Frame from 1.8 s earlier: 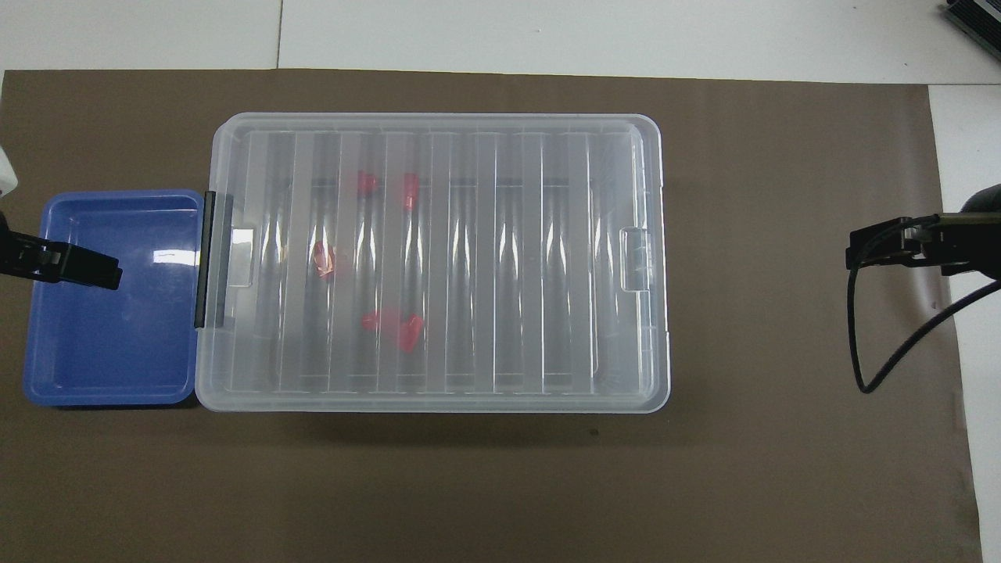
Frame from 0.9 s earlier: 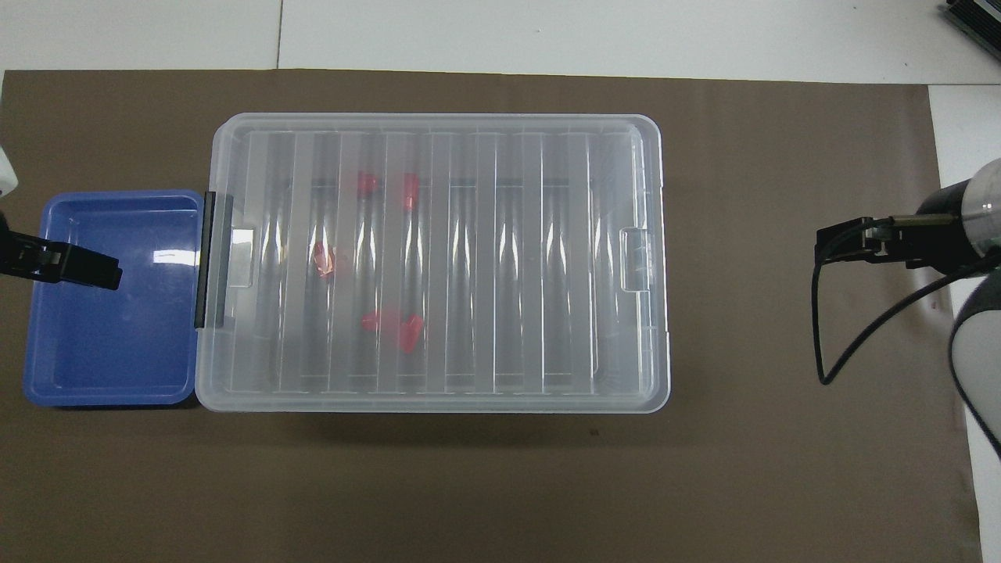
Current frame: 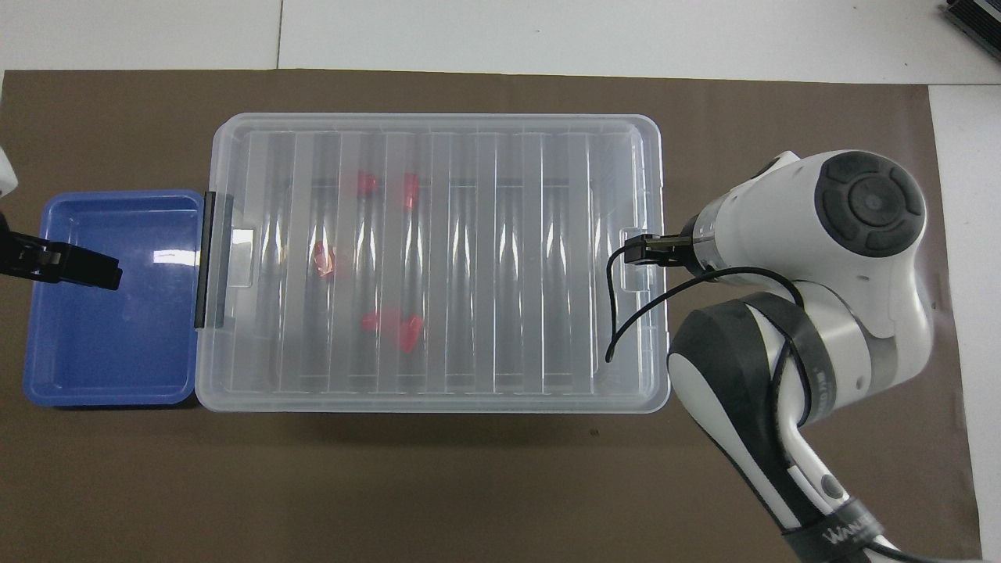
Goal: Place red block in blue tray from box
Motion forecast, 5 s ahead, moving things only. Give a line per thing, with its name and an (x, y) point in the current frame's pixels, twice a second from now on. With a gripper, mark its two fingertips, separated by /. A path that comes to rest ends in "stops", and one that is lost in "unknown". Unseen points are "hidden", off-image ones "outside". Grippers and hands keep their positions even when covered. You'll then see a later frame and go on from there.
clear plastic box lid: (436, 261) (436, 261) (441, 261) (476, 260) (524, 260) (566, 260) (606, 261) (616, 261) stops
robot's left gripper: (109, 277)/(19, 264) (109, 277)/(19, 264) (109, 277)/(19, 264) (109, 277)/(19, 264) (109, 277)/(19, 264) (113, 277)/(23, 264) (136, 257)/(43, 263) (219, 236)/(137, 258) (309, 245)/(239, 270) (333, 231)/(270, 251) (341, 233)/(283, 252)
robot's right gripper: (708, 257)/(643, 256) (705, 259)/(643, 257) (722, 256)/(660, 254) (754, 248)/(692, 249) (795, 246)/(734, 249) (835, 244)/(775, 250) (880, 244)/(819, 254) (880, 246)/(819, 256) (892, 256)/(825, 267) (917, 266)/(838, 265) (934, 259)/(850, 255)

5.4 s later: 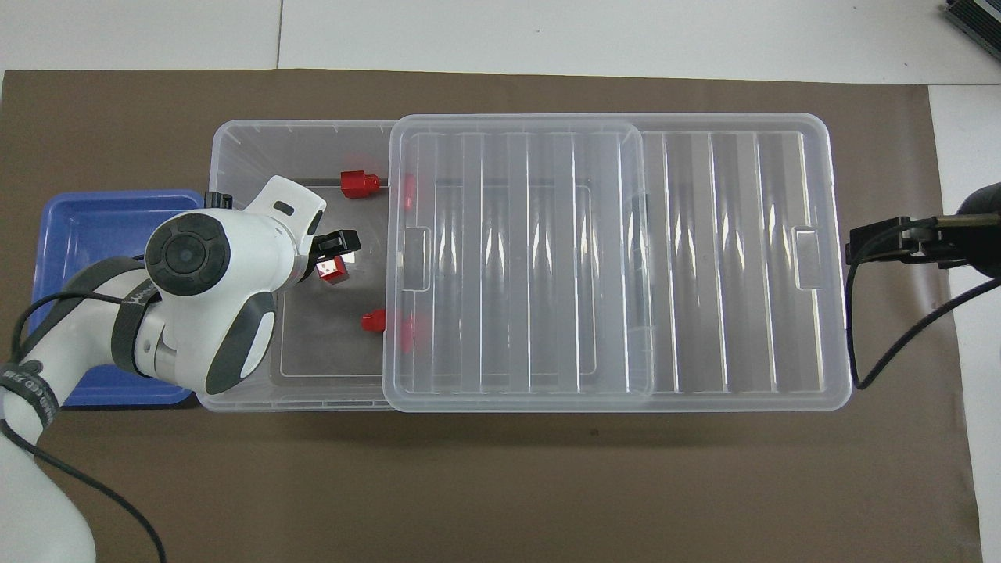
red block: (327, 261) (327, 261) (327, 261) (327, 261) (327, 261) (327, 261) (326, 260) (311, 257) (277, 261) (184, 269) (48, 266)
robot's left gripper: (343, 243)/(288, 260) (352, 241)/(300, 258) (353, 241)/(302, 258) (351, 244)/(301, 258) (351, 245)/(301, 259) (353, 247)/(305, 260) (340, 250)/(320, 255) (323, 245)/(303, 250) (287, 250)/(263, 256) (217, 260)/(187, 268) (38, 256)/(5, 257)

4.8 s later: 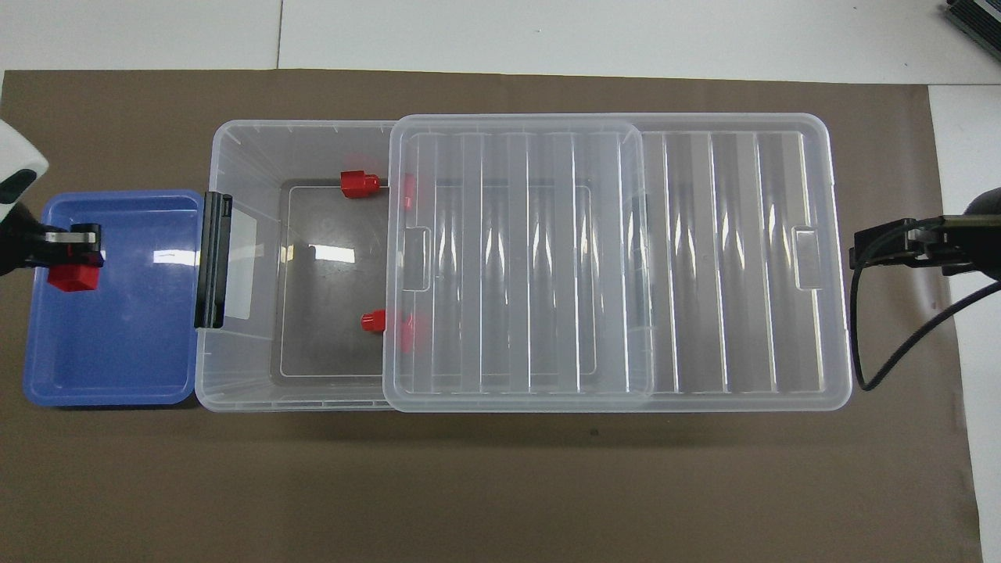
clear plastic box lid: (616, 261) (616, 261) (616, 261) (616, 261) (616, 261) (595, 262) (568, 263) (524, 263) (482, 263) (459, 263) (445, 263)
red block: (72, 269) (14, 263) (96, 273) (111, 284) (132, 288) stops
robot's left gripper: (100, 256)/(67, 259) (30, 256)/outside (113, 267)/(88, 265) (119, 279)/(97, 280) (144, 283)/(123, 283) (148, 283)/(124, 283) (152, 276)/(100, 274) (98, 241)/(36, 241) (68, 214)/outside (97, 223)/(16, 220) (79, 256)/outside
robot's right gripper: (943, 264)/(857, 258) (903, 246)/(879, 244) (870, 234)/(869, 233) (855, 216)/(855, 216) (842, 208)/(842, 208) (825, 208)/(824, 208) (795, 215)/(795, 215) (752, 217)/(752, 217) (712, 227)/(712, 227) (692, 233)/(692, 233) (680, 239)/(679, 239)

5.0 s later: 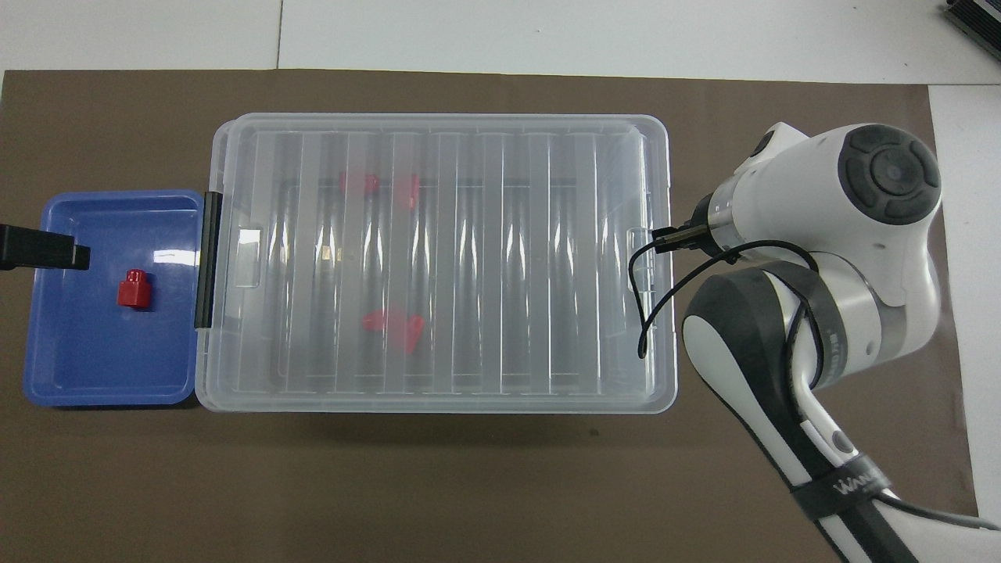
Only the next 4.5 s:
robot's left gripper: (78, 256)/outside (135, 267)/(47, 262) (142, 266)/(49, 263) (102, 255)/(9, 255) (118, 241)/(29, 241) (129, 230)/(44, 231) (153, 221)/(73, 223) (153, 221)/(73, 221) (145, 230)/(63, 231) (183, 234)/(102, 229)
robot's right gripper: (679, 239)/(679, 239) (677, 240)/(676, 241) (726, 238)/(711, 240) (847, 231)/(774, 232) (890, 223)/(809, 222) (939, 241)/(852, 238) (979, 264)/(891, 255) (968, 268)/(879, 261) (953, 268)/(864, 264) (951, 270)/(863, 264)

